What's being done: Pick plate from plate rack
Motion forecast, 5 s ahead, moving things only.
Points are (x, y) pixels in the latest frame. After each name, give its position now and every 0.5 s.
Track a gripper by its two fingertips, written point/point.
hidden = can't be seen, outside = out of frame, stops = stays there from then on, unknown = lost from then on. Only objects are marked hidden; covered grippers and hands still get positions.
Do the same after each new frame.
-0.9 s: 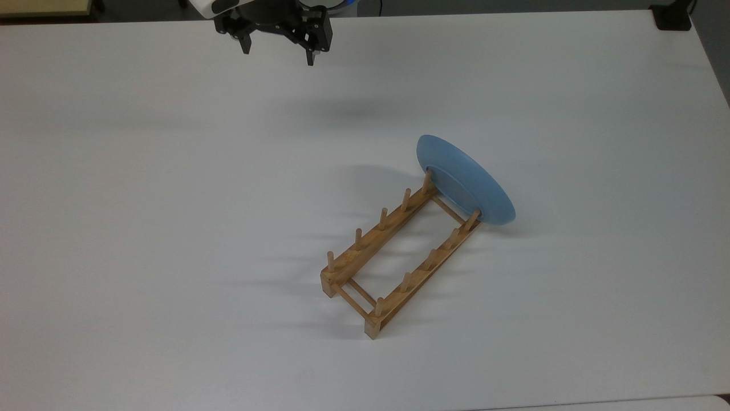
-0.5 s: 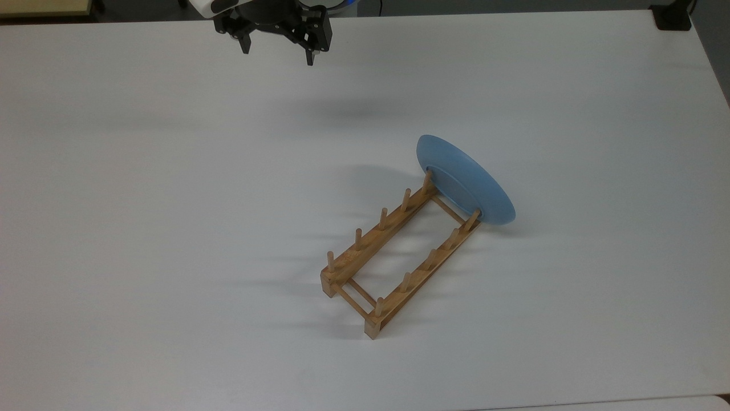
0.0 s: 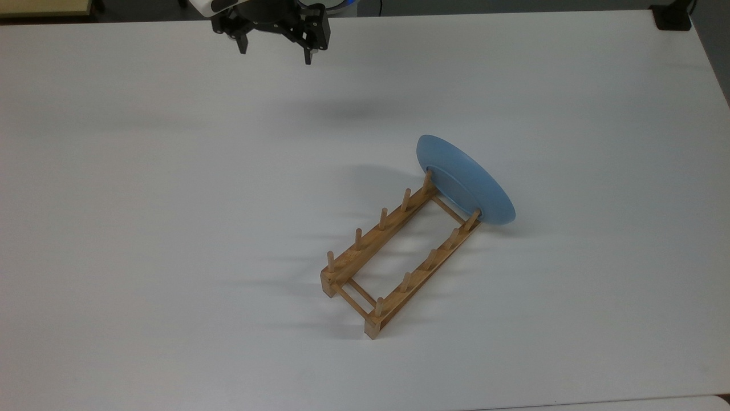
blue plate: (465, 179) (465, 179) (465, 179) (465, 179) (472, 178) (480, 176) (488, 167) (430, 140) (332, 120) (281, 131) (267, 135)
gripper: (245, 49)/(304, 59) (259, 84)/(325, 83) (397, 114)/(440, 105) (426, 162)/(453, 157) (455, 161)/(466, 159) (457, 160)/(460, 160) (464, 139)/(467, 139) (393, 118)/(398, 118) (265, 98)/(269, 97) (231, 129)/(235, 129) (220, 138)/(225, 138)

